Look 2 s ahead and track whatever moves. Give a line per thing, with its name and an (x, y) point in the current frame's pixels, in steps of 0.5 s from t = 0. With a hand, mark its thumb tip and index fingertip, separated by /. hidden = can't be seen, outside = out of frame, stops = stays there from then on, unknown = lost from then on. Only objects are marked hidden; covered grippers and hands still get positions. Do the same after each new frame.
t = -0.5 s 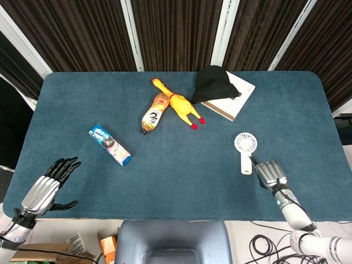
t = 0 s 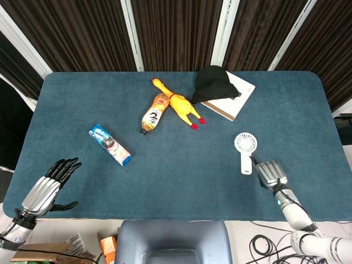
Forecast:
right robot hand: (251, 157)/(259, 168) (249, 156)/(257, 167) (248, 155)/(257, 167) (259, 160)/(267, 164) (299, 186)/(300, 158)

